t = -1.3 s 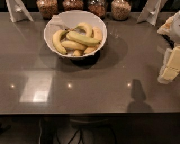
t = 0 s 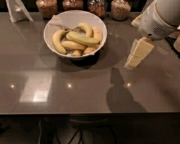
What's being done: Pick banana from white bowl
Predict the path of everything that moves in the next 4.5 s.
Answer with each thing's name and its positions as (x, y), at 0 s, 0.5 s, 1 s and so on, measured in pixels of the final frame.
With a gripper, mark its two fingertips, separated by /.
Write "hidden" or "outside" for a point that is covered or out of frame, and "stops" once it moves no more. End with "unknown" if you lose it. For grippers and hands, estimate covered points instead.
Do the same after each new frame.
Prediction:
robot gripper: (129, 68)/(132, 24) (107, 55)/(114, 14) (103, 54)/(112, 13) (92, 50)/(100, 16) (81, 46)/(88, 18) (80, 48)/(86, 22) (80, 49)/(85, 26) (81, 50)/(86, 30) (83, 46)/(84, 33) (82, 45)/(84, 33)

